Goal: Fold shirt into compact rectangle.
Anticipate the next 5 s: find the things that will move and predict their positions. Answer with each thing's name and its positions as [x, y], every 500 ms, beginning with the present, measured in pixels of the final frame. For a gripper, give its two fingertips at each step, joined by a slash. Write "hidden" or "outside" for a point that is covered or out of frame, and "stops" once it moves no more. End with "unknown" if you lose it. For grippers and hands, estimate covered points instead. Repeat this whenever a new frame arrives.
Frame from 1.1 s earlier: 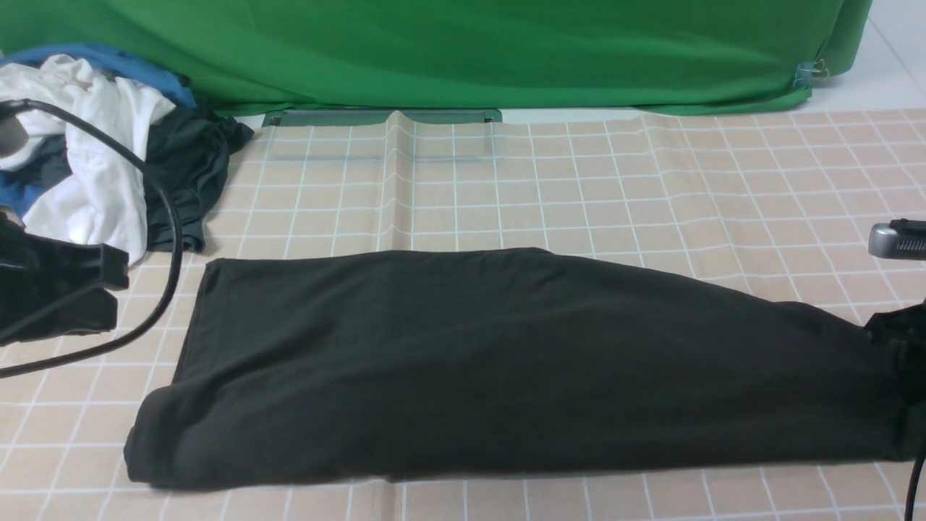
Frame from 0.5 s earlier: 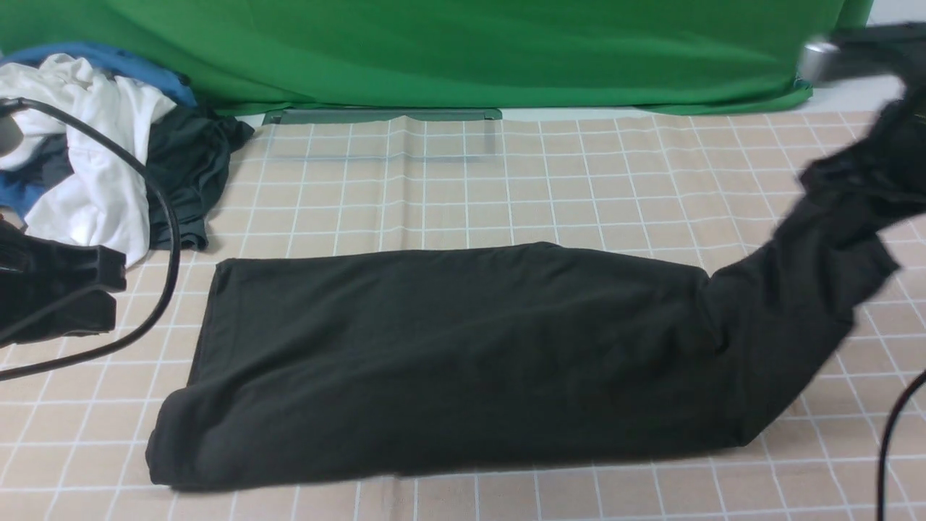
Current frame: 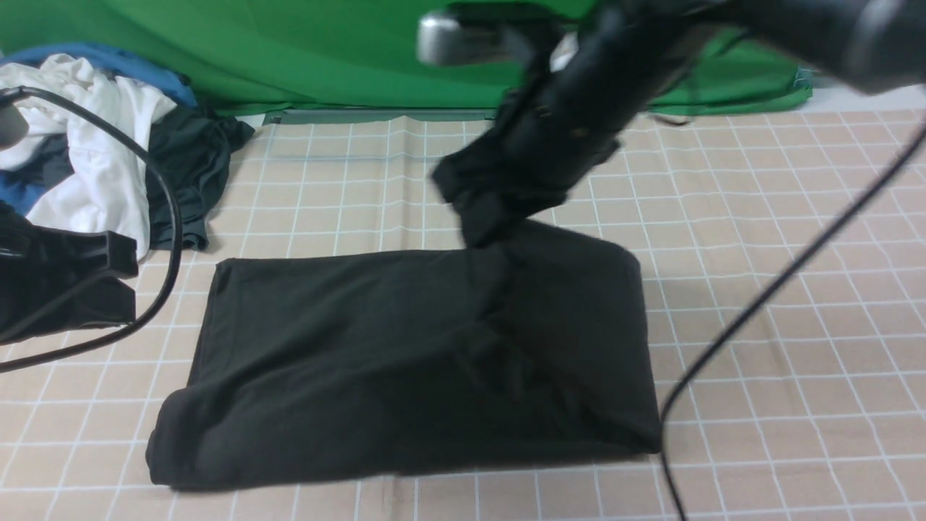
dark gray shirt: [420, 362] [391, 366] [379, 368] [379, 368] [362, 370] stops
robot's left gripper: [120, 305]/[123, 305] [121, 303]/[124, 303] [121, 303]/[124, 303] [264, 329]/[266, 329] [214, 422]/[217, 422] [189, 350]/[191, 350] [111, 272]/[114, 271] [20, 257]/[23, 258] outside/[2, 214] outside/[1, 213] outside
robot's right gripper: [468, 230]/[475, 228] [263, 318]/[270, 315] [189, 330]/[245, 309] [458, 48]/[462, 47] [678, 182]/[681, 181] outside outside outside outside outside outside

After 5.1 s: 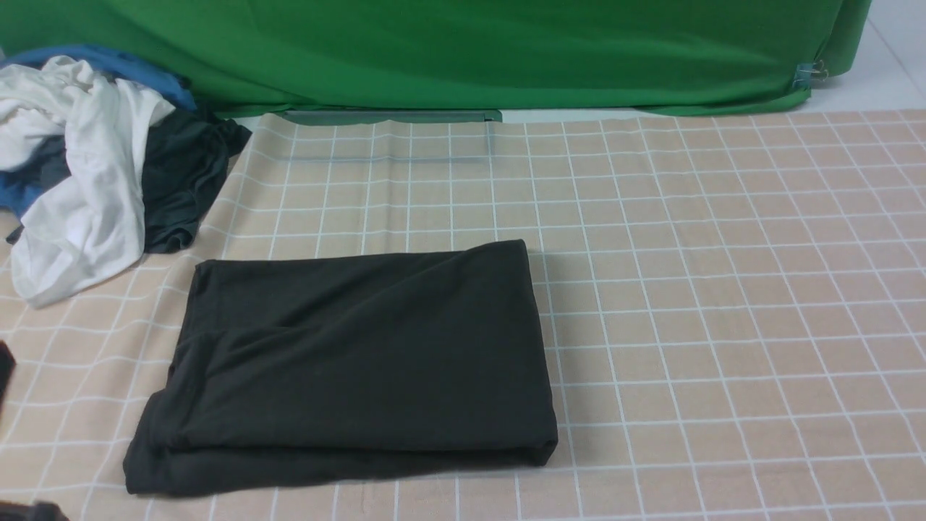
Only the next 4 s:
robot's left gripper: outside [51, 435]/[54, 435] stops

